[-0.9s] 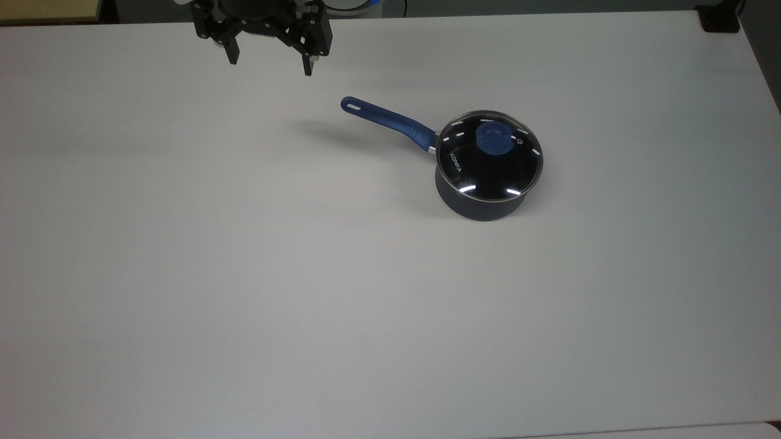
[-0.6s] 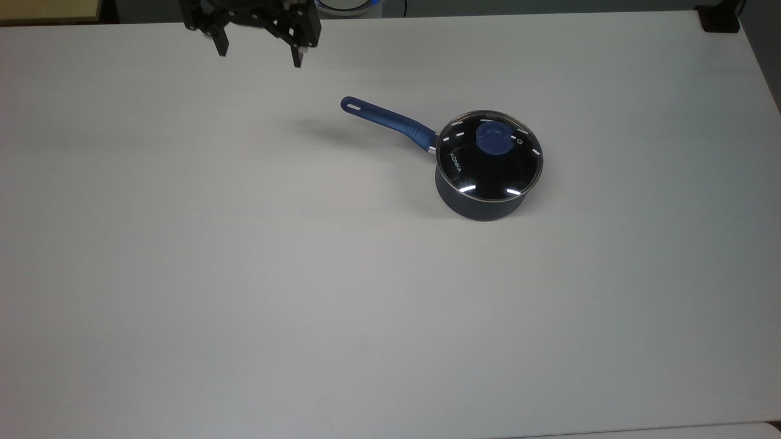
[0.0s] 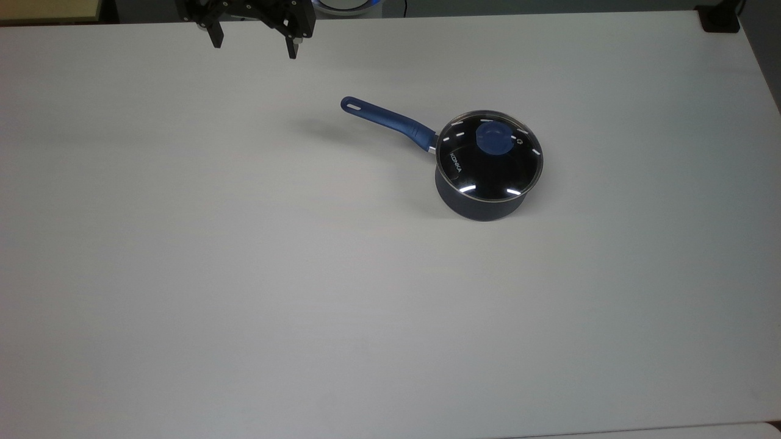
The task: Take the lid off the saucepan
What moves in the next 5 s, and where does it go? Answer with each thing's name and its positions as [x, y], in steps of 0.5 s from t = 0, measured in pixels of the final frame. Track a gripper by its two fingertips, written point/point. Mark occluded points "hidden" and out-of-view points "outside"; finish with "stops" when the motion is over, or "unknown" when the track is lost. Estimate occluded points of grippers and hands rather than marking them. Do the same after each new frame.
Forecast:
glass lid with blue knob: [489, 155] [489, 155] [489, 155] [489, 155] [489, 155] [489, 155] [491, 154] [493, 153] [484, 142] [432, 145] [304, 167]
gripper: [223, 43]/[291, 53] [224, 46]/[292, 56] [236, 61]/[304, 66] [305, 79]/[371, 77] [441, 101]/[503, 96] [467, 147]/[522, 143] [476, 148]/[529, 145] [482, 149]/[516, 147] [472, 134]/[508, 132] [412, 134]/[451, 133] [283, 153]/[322, 155]

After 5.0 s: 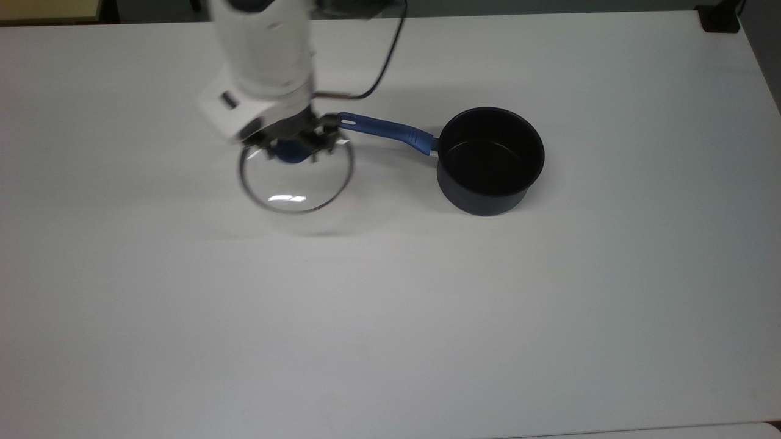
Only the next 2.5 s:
glass lid with blue knob: [297, 168] [247, 208] [248, 211] stops
gripper: [276, 155]/[314, 158] [227, 198]/[262, 203] [228, 204]/[263, 209] [229, 208]/[266, 213] [217, 205]/[272, 213] [208, 137]/[270, 147]

